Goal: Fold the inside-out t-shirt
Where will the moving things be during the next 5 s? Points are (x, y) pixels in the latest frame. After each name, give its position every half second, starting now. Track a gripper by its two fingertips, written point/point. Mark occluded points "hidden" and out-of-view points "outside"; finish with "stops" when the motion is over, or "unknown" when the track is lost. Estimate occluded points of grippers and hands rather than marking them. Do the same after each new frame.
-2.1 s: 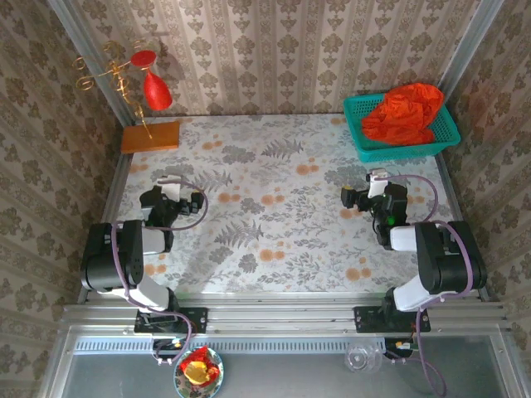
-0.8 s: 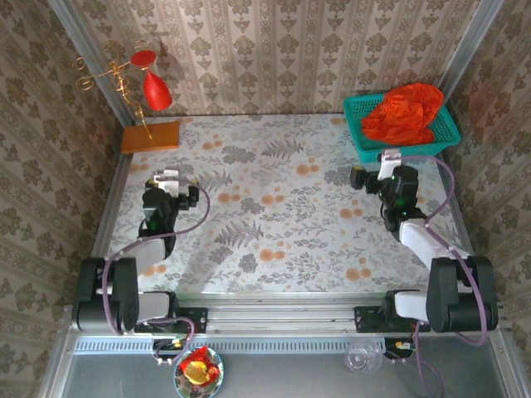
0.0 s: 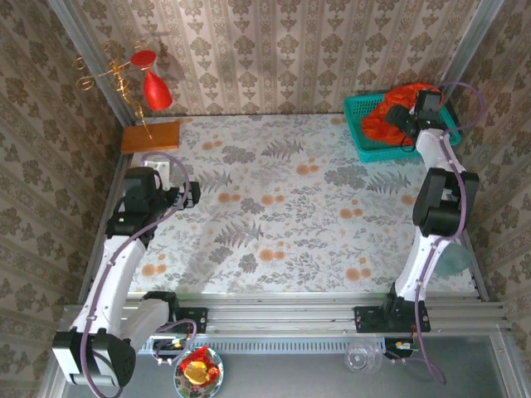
orange t-shirt: (403, 116) (403, 116) (403, 116) (387, 114) (371, 113) (340, 136) (311, 171) (301, 200) (306, 194) (314, 180) (321, 168)
robot's left gripper: (163, 186)/(193, 185) (165, 193)/(195, 192) (165, 196)/(195, 195) (166, 193)/(196, 192) (188, 167)/(216, 172) (215, 147)/(238, 156) (246, 157)/(259, 164) (261, 193)/(268, 195) (266, 206)/(279, 210) (273, 182)/(274, 182) (277, 128)/(278, 129)
robot's right gripper: (392, 115)/(411, 125) (382, 105)/(396, 115) (384, 111)/(386, 112) (398, 92)/(398, 93) (395, 50)/(395, 50) (354, 45)/(355, 45) (303, 124)/(303, 124) (318, 216)/(319, 216) (319, 211)/(320, 211) (324, 183)/(324, 184) (384, 120)/(385, 120)

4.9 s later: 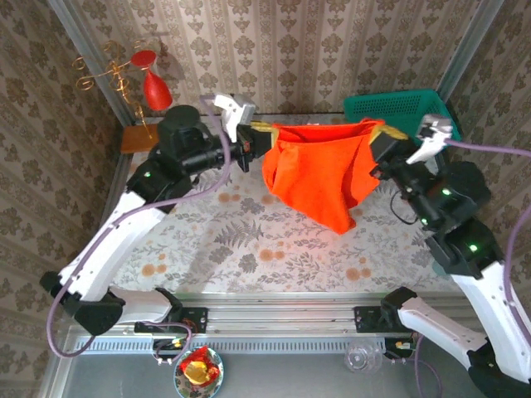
orange t-shirt: (322, 167) (313, 170) (263, 188) (254, 192) (252, 194) (252, 192) (252, 190) (258, 194) (270, 204) (276, 209) (276, 209)
robot's left gripper: (277, 132)/(278, 132) (256, 97)/(257, 98) (214, 114)/(215, 114) (225, 131)/(237, 132) (273, 211)/(287, 222) (269, 231)/(269, 231) (232, 224)/(232, 224) (223, 216)/(223, 217) (222, 246)/(225, 246) (221, 229)/(234, 230) (220, 230)/(233, 231)
robot's right gripper: (375, 127)/(376, 127) (393, 75)/(394, 75) (309, 97)/(321, 96) (309, 145)/(322, 145) (309, 204)/(318, 206) (297, 226)/(310, 228) (287, 231)/(293, 232) (326, 200)/(327, 201) (332, 215)/(343, 217) (289, 248)/(297, 240) (298, 258)/(302, 247)

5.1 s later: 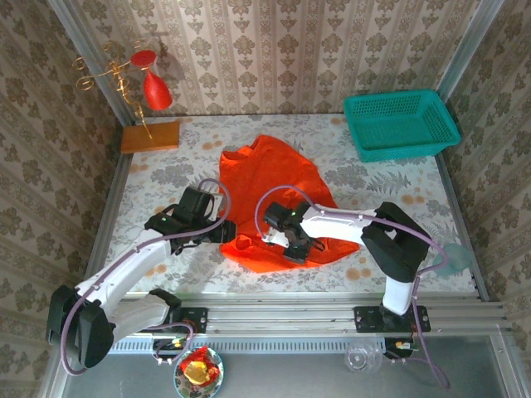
robot's left gripper: (220, 230)/(233, 231) (221, 230)/(234, 232) (221, 230)/(234, 232) (221, 231)/(234, 232) (222, 231)/(234, 232) (226, 227)/(239, 229) (227, 227)/(240, 229) (229, 225)/(241, 228) (229, 225)/(242, 229) (229, 226)/(242, 229) (239, 223)/(252, 228)
robot's right gripper: (298, 257)/(301, 247) (299, 243)/(301, 239) (305, 245)/(306, 242) (300, 247)/(302, 242) (302, 246)/(302, 245) (296, 233)/(297, 231) (296, 236)/(298, 231) (294, 234)/(298, 227) (294, 241)/(297, 235) (296, 237)/(297, 234) (296, 224)/(296, 224)

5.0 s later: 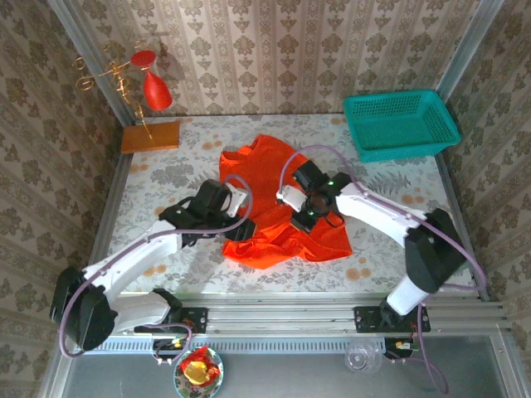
orange t-shirt: (277, 206) (278, 203) (279, 201) (281, 201) (280, 204) (280, 202) (277, 201) (273, 194) (272, 194) (275, 201) (279, 206)
robot's left gripper: (240, 223)/(252, 228) (277, 206)/(292, 219) (263, 199)/(280, 213) (274, 191)/(275, 191) (285, 178)/(286, 178) (289, 176)/(289, 177) (297, 180)/(298, 181) (313, 184)/(313, 184) (296, 171)/(297, 172) (245, 156)/(246, 156) (244, 161)/(244, 161)
robot's right gripper: (296, 224)/(296, 223) (303, 196)/(303, 196) (318, 184)/(319, 183) (327, 179)/(327, 178) (310, 215)/(317, 212) (283, 231)/(284, 230) (273, 200)/(276, 200) (252, 186)/(269, 182) (257, 191)/(270, 186) (284, 214)/(285, 214) (277, 205)/(277, 204)

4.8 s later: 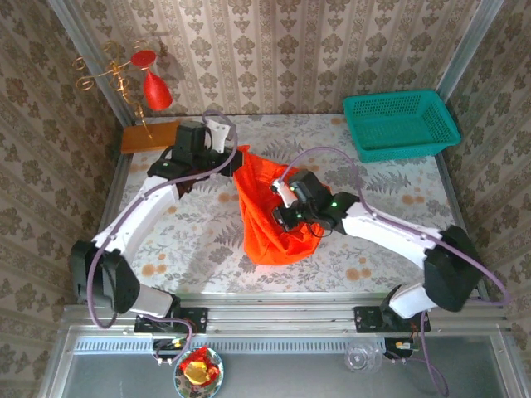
orange t-shirt: (277, 209) (283, 201) (275, 188) (270, 192) (267, 206) (265, 211) (266, 211) (261, 205) (262, 210) stops
robot's left gripper: (243, 156)/(243, 157) (242, 173)/(243, 173) (211, 188)/(211, 187) (181, 177)/(182, 177) (216, 155)/(222, 154) (225, 182)/(239, 183) (225, 227)/(235, 227) (209, 189)/(210, 189) (215, 194)/(227, 194) (220, 216)/(236, 215) (222, 222)/(234, 222)
robot's right gripper: (276, 214)/(276, 213) (282, 192)/(282, 192) (322, 168)/(322, 168) (362, 185)/(362, 185) (317, 221)/(334, 221) (289, 222)/(307, 219) (291, 216)/(291, 216) (294, 197)/(295, 197) (306, 220)/(319, 221) (290, 228)/(307, 228) (265, 223)/(283, 221)

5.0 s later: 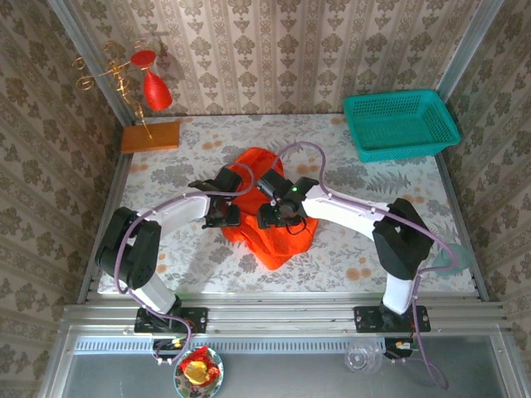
orange t-shirt: (265, 210) (265, 210) (264, 210) (263, 210) (263, 210) (264, 204) (264, 190) (248, 181) (195, 185) (194, 188) (238, 186)
robot's left gripper: (222, 222)/(234, 222) (209, 217)/(219, 216) (205, 203)/(221, 201) (215, 205)/(228, 206) (213, 211)/(213, 211) (215, 211)/(215, 211) (204, 195)/(205, 195) (166, 141)/(166, 140) (133, 105)/(134, 105) (211, 108)/(211, 108) (165, 97)/(166, 97)
robot's right gripper: (265, 223)/(283, 221) (263, 214)/(280, 211) (264, 215)/(277, 213) (260, 212)/(275, 209) (263, 213)/(274, 211) (271, 214)/(274, 214) (295, 179)/(295, 179) (378, 128)/(379, 128) (441, 122)/(442, 122) (333, 174)/(336, 175) (332, 176)/(338, 176)

